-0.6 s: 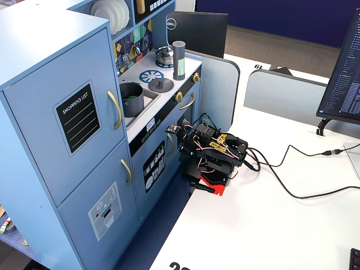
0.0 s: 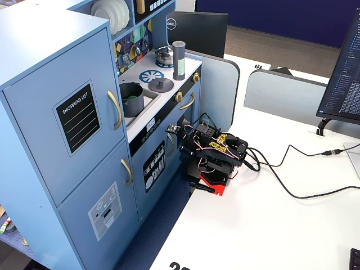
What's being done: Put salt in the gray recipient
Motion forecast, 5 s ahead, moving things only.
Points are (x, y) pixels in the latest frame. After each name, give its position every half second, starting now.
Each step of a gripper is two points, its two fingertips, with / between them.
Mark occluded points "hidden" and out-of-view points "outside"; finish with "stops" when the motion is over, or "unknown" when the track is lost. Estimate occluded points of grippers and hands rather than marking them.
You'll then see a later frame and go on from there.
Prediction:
gray salt shaker: (179, 61) (179, 61) (179, 61) (179, 61) (179, 59) (173, 53) (148, 59) (128, 66) (124, 66) (121, 66) (122, 69)
black robot gripper: (180, 161)/(182, 159) (176, 127)/(183, 124) (172, 92)/(184, 89) (168, 64)/(185, 60) (167, 56)/(183, 54) (166, 46)/(176, 50) (145, 48)/(142, 63) (124, 57)/(119, 74) (122, 57)/(117, 75) (120, 56)/(116, 76) (120, 60)/(117, 78)

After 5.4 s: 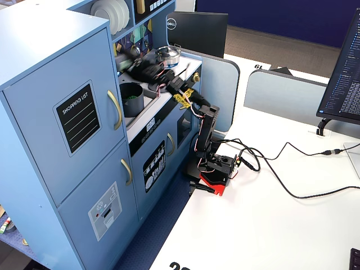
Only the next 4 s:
gray salt shaker: (129, 61) (177, 37) (178, 51) (178, 58) stops
black robot gripper: (123, 51)/(124, 70) (167, 32)/(182, 35) (168, 46)/(182, 47) (169, 54)/(182, 53) (169, 57)/(182, 55) (171, 60)/(185, 57) (176, 85)/(187, 82) (178, 139)/(183, 137) (180, 161)/(181, 159)

